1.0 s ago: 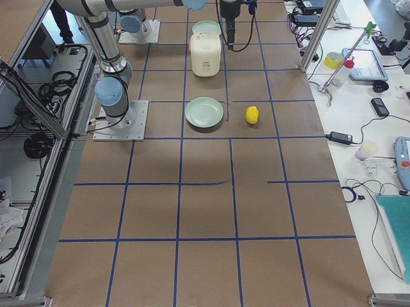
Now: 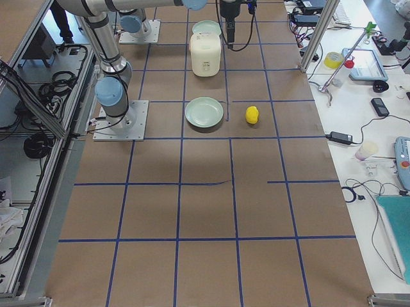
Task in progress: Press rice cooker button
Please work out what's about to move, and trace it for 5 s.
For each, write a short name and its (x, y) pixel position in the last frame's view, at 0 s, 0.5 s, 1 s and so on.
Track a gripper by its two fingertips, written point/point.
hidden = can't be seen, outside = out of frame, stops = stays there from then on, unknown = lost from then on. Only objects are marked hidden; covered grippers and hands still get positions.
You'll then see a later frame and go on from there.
black gripper: (231, 49)/(231, 48) (230, 49)/(230, 48) (229, 48)/(229, 47) (222, 43)/(222, 42) (215, 38)/(215, 37) (209, 38)/(209, 37) (204, 43)/(204, 41) (205, 45)/(205, 43) (207, 46)/(207, 45) (208, 47)/(208, 46) (215, 45)/(215, 44)

